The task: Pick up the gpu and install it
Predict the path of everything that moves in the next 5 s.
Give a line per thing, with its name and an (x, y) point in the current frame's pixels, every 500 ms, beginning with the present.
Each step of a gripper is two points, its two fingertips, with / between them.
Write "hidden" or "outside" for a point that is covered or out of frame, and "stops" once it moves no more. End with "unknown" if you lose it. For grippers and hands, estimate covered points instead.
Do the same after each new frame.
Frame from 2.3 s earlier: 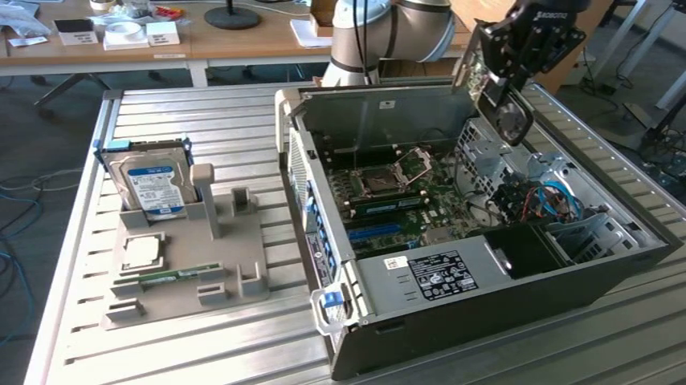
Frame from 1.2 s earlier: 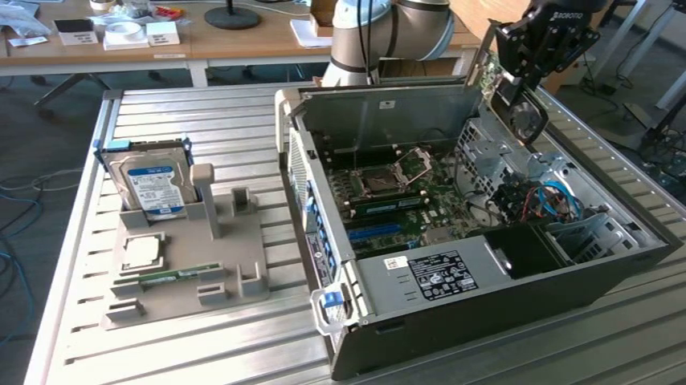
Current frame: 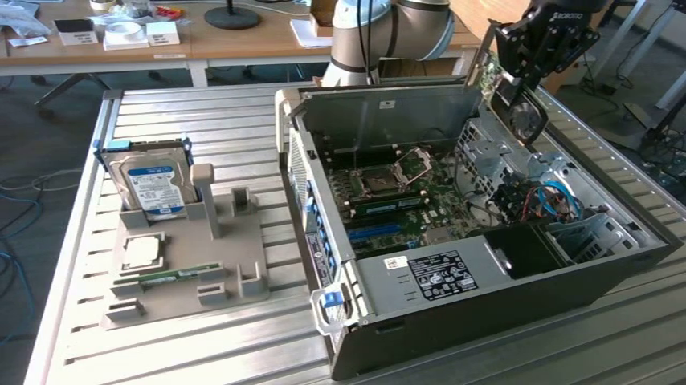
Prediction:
graphics card: (511, 94) (509, 98) (507, 101) (506, 102) (506, 102) (506, 102) (505, 102) (504, 102) (502, 102) stops

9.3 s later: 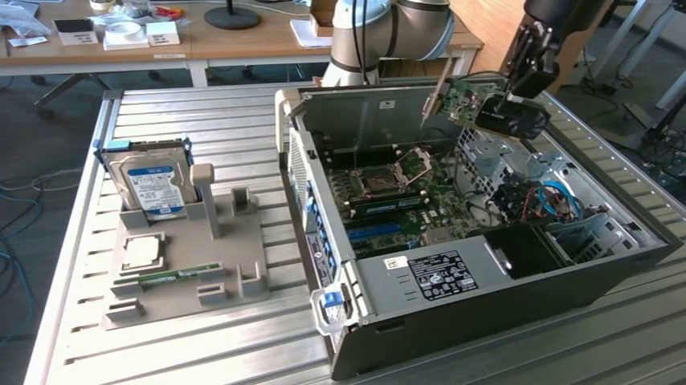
graphics card: (489, 108) (488, 109) (487, 110) (487, 112) (487, 113) (487, 114) (487, 115) (487, 115) (485, 115) (479, 117) (470, 118)
gripper: (503, 104)/(505, 110) (502, 104)/(505, 111) (502, 104)/(505, 111) (501, 104)/(505, 112) (500, 105)/(506, 112) (500, 105)/(506, 112) (499, 105)/(506, 113) (500, 106)/(507, 113) (497, 106)/(504, 114) (490, 107)/(496, 115) (481, 109)/(487, 116)

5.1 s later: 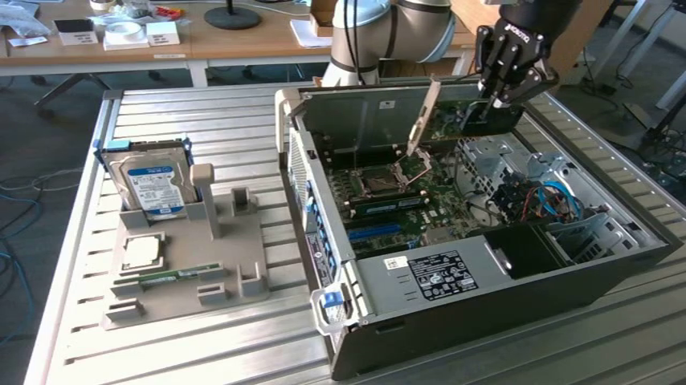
graphics card: (468, 119) (464, 119) (460, 121) (459, 124) (458, 127) (456, 130) (456, 130) (456, 130) (454, 133) stops
gripper: (479, 109)/(486, 116) (474, 110)/(480, 117) (474, 110)/(480, 117) (473, 111)/(480, 119) (471, 117)/(477, 124) (469, 120)/(476, 128) (469, 121)/(475, 128) (469, 121)/(475, 129) (467, 124)/(473, 132) stops

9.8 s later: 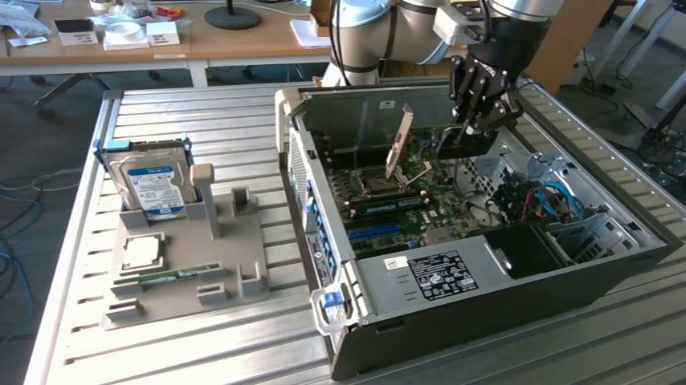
graphics card: (443, 143) (442, 145) (441, 146) (440, 148) (438, 150) (437, 151) (436, 152) (435, 152) (433, 153) stops
gripper: (457, 134)/(462, 141) (456, 135)/(462, 143) (455, 137)/(460, 145) (453, 140)/(459, 147) (452, 142)/(457, 149) (450, 143)/(455, 150) (450, 143)/(455, 150) (448, 143)/(454, 151) stops

